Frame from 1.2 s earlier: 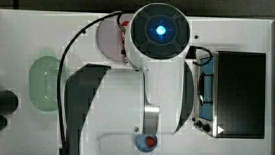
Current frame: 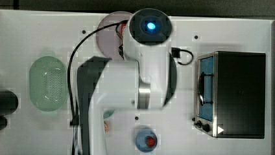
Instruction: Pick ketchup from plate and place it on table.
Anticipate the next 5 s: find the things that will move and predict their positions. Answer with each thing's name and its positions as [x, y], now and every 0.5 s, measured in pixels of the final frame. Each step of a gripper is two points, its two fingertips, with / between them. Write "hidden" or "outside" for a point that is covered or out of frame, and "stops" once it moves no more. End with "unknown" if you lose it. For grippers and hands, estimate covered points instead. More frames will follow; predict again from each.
red ketchup bottle: [128, 43] hidden hidden [128, 43] [128, 43] [129, 41] [130, 39] [131, 38] [135, 36] hidden hidden
gripper: [146, 76]/[129, 58] [139, 70]/[121, 59] [139, 57]/[120, 52] [138, 50]/[121, 47] [139, 44]/[123, 43] [136, 42]/[124, 41] [137, 38]/[125, 37] [138, 41]/[125, 39] [150, 40]/[132, 37] [161, 63]/[144, 59] [156, 89]/[142, 86]

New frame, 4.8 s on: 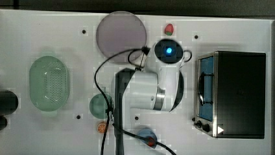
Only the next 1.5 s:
gripper: [157, 82]/[144, 79] [155, 92]/[140, 88] [157, 94]/[140, 89] [161, 77]/[141, 64]

